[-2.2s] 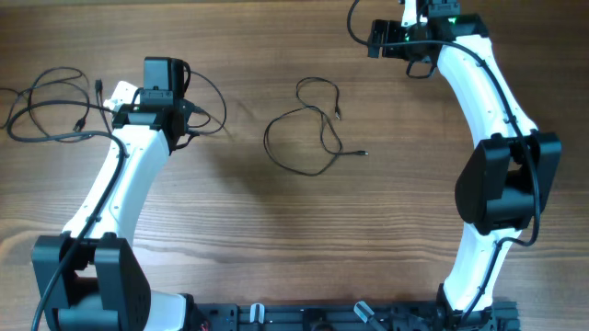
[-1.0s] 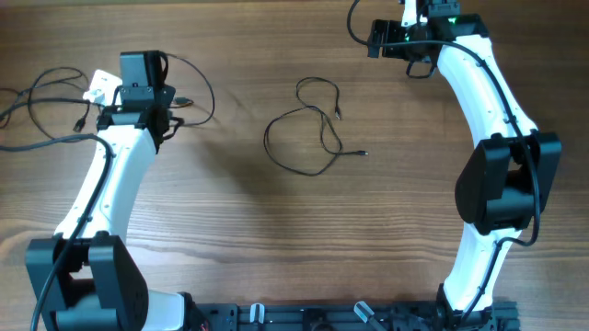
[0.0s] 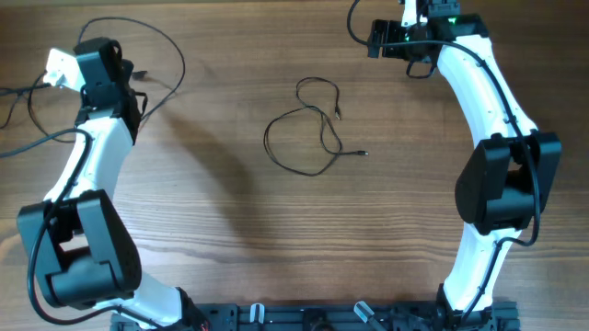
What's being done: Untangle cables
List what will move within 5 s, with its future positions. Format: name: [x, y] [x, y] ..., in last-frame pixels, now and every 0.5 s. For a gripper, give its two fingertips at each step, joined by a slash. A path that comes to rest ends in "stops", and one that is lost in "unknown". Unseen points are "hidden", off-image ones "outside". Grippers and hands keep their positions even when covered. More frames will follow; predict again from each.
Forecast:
black cable with white tag: [133, 74] [129, 75] [134, 81] [136, 86] stops
robot's left gripper: [100, 68]/[100, 68] [98, 70]/[98, 70] [109, 87]/[109, 86] [80, 83]/[101, 41] [226, 78]/[261, 55] [250, 117]/[285, 89] [284, 132]/[315, 110] [305, 116]/[332, 101] [319, 123]/[332, 116] [318, 142]/[332, 137] [310, 141]/[332, 134]
robot's right gripper: [369, 42]/[410, 47] [369, 42]/[410, 47] [369, 42]/[410, 47] [369, 42]/[410, 46] [369, 42]/[410, 46] [369, 42]/[410, 47] [368, 48]/[395, 67] [433, 48]/[468, 72] [438, 61]/[476, 86] stops

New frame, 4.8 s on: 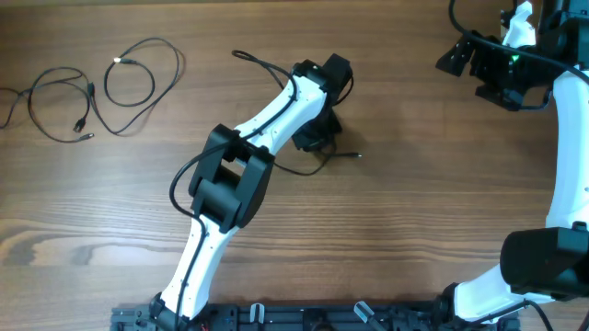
thin black cable: [310, 131] [310, 131] [309, 131] [308, 133] [252, 143] [113, 175] [80, 190] [81, 194] stops
robot's left gripper: [314, 151]/[321, 148] [306, 124]/[332, 116] [298, 114]/[317, 106] [310, 126]/[321, 120] [260, 102]/[260, 102] [57, 113]/[57, 113] [67, 191]/[67, 191] [73, 199]/[70, 156] [107, 174]/[113, 130] [120, 169]/[131, 125] [135, 197]/[168, 162]
robot's right gripper: [438, 65]/[476, 90] [439, 64]/[479, 89] [441, 63]/[481, 87] [442, 62]/[482, 86] [444, 62]/[484, 86] [447, 63]/[489, 87] [448, 62]/[490, 85] [448, 61]/[489, 85] [480, 84]/[536, 104] [536, 172]/outside [536, 174]/outside

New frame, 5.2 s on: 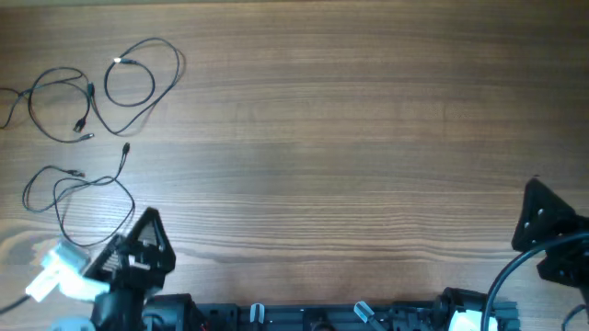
robot's left gripper: [122, 228]/[153, 203] [146, 303]/[179, 268] [146, 306]/[180, 270] [146, 306]/[180, 270] [146, 306]/[180, 270] [146, 306]/[180, 270] [145, 304]/[179, 268] [138, 210]/[180, 198] [161, 178]/[202, 173] [170, 172]/[219, 180] [167, 172]/[216, 179]
robot's right gripper: [531, 182]/outside [522, 195]/outside [486, 171]/[549, 183] [437, 167]/[488, 164] [426, 170]/[476, 165] [434, 168]/[486, 167] stops

